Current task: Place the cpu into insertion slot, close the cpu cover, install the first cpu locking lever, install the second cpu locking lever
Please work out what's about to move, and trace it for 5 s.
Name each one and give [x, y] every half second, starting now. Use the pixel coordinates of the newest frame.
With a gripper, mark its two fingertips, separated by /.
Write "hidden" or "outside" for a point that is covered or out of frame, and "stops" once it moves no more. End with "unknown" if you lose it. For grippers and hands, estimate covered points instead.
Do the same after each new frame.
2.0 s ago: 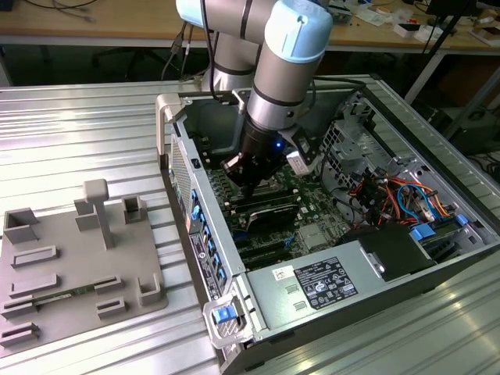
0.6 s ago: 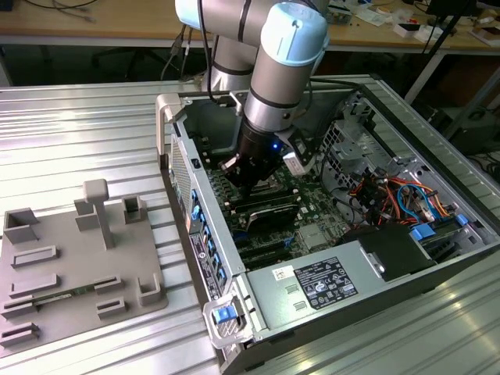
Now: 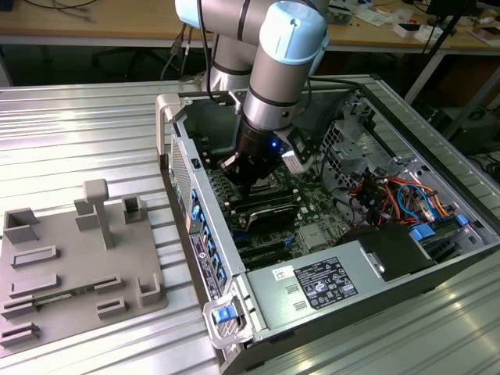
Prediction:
gripper: [246, 190]/[246, 190] [246, 189]/[245, 189] [246, 186]/[246, 186] [248, 180]/[248, 180] [255, 178]/[255, 178] [266, 175]/[266, 176] [273, 173]/[273, 173] [277, 172]/[277, 172] [278, 176]/[278, 177] [277, 180]/[277, 180] [275, 183]/[275, 183]

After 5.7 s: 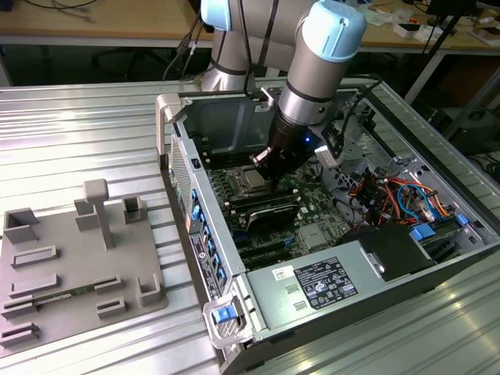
gripper: [272, 184]/[272, 184] [270, 184]/[270, 184] [269, 184]/[269, 184] [268, 184]/[268, 184] [267, 184]/[267, 184] [266, 183]/[266, 183] [266, 183]/[266, 183] [267, 180]/[267, 180] [270, 172]/[270, 172] [273, 172]/[273, 172] [273, 178]/[273, 179]

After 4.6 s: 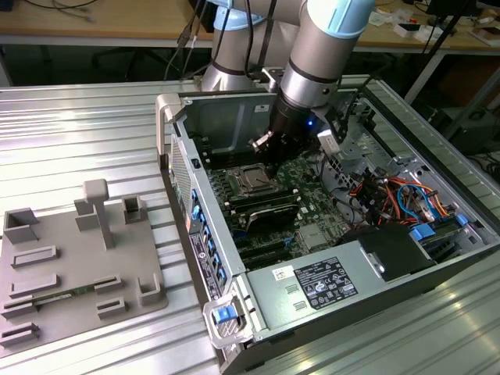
gripper: [274, 173]/[273, 174] [271, 179]/[271, 179] [263, 182]/[263, 182] [257, 186]/[257, 186] [255, 188]/[255, 188] [254, 189]/[254, 189] [250, 188]/[250, 188] stops

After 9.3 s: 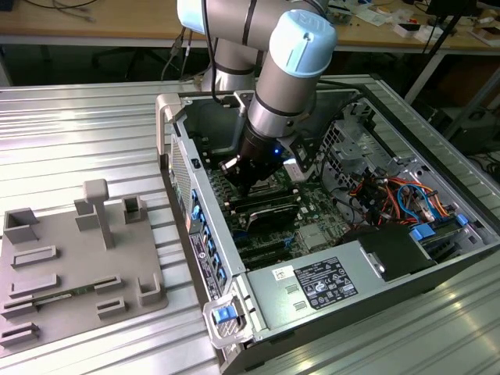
gripper: [245, 191]/[245, 191] [246, 191]/[245, 191] [247, 191]/[247, 191] [247, 190]/[246, 190] [246, 189]/[245, 189] [245, 188]/[245, 188] [245, 188]/[244, 188] [245, 185]/[245, 185] [247, 180]/[247, 180] [252, 177]/[252, 177] [252, 172]/[252, 172]

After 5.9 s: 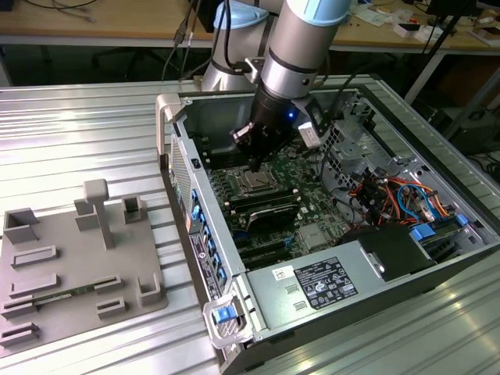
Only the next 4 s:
gripper: [256, 165]/[256, 165] [260, 165]/[260, 165] [263, 168]/[263, 168] [266, 172]/[266, 172] [267, 178]/[267, 178] [261, 182]/[261, 182] [258, 185]/[258, 185] [257, 187]/[257, 187] [255, 188]/[254, 189]

